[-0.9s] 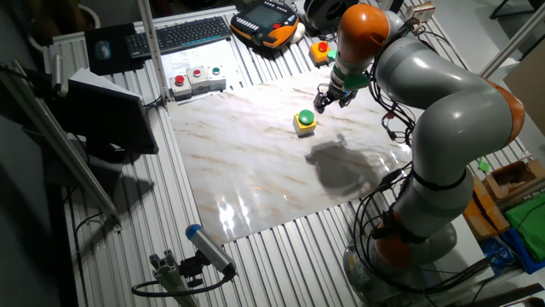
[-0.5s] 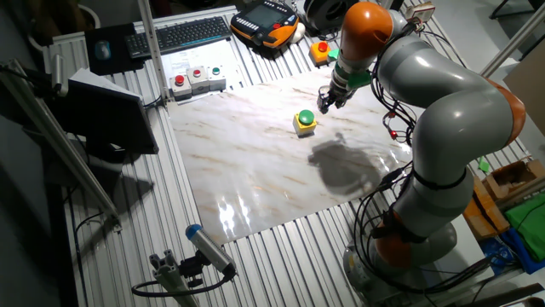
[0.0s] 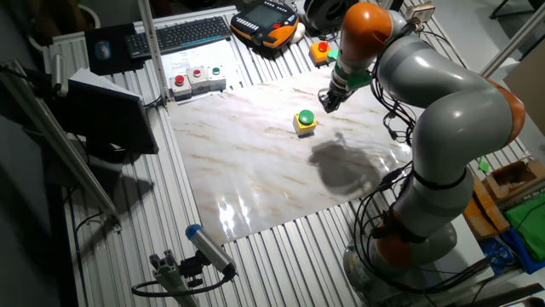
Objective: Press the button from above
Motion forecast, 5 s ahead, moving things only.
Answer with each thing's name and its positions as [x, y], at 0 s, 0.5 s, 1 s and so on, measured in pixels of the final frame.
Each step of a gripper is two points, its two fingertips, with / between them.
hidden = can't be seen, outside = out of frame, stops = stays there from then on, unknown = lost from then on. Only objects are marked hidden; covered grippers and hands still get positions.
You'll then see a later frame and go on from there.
gripper: [326, 110]/[332, 108] [328, 110]/[328, 110] [327, 111]/[327, 111] [324, 111]/[324, 111] [316, 112]/[316, 112] [311, 112]/[311, 112] [308, 111]/[308, 111] stops

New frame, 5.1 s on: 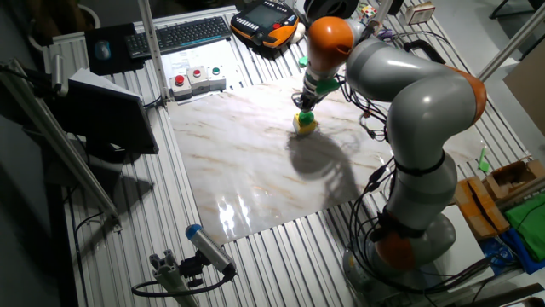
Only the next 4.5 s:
gripper: [305, 110]/[305, 109] [306, 111]/[306, 111] [306, 114]/[306, 114] [305, 115]/[305, 115] [305, 115]/[305, 115] [305, 115]/[305, 115] [305, 116]/[305, 116] [308, 111]/[308, 111] [313, 107]/[313, 107] [319, 105]/[319, 105]

